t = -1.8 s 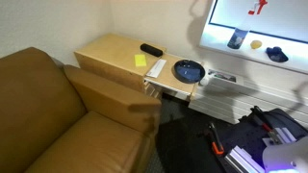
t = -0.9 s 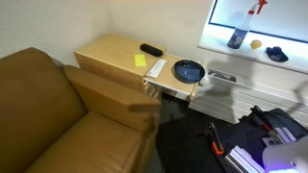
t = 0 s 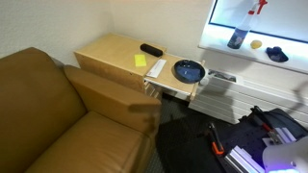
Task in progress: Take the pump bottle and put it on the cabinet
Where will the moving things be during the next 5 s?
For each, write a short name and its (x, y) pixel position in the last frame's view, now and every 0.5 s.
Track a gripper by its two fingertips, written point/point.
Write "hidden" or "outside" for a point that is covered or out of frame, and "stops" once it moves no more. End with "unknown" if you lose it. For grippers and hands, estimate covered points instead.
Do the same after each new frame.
black two-finger gripper: outside outside (254, 3)/(273, 5) (251, 5)/(270, 7) (247, 6)/(266, 9) (244, 5)/(261, 8) (246, 4)/(263, 7) (248, 3)/(265, 6) (249, 5)/(264, 8) (249, 9)/(261, 12) (249, 8)/(263, 11)

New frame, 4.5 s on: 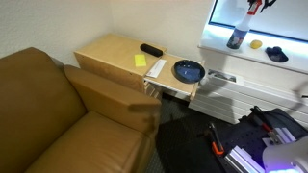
spray bottle with red trigger: (243, 28) (243, 28) (243, 28) (243, 27) (243, 27) (243, 27) (243, 27) (246, 24) (253, 17) (242, 9) (234, 2)
black two-finger gripper: (249, 9)/(261, 12) (249, 7)/(263, 11) (249, 6)/(265, 9) (249, 4)/(266, 8) (248, 3)/(265, 7) (247, 4)/(263, 8) (248, 6)/(258, 9) (249, 7)/(255, 9) outside outside outside

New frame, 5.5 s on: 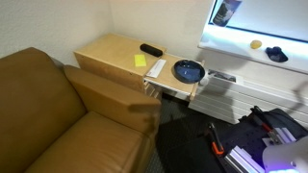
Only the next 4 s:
spray bottle with red trigger: (230, 1) (187, 8) (169, 8) (158, 14) (146, 20) (135, 26) (130, 30) (125, 34) (120, 38)

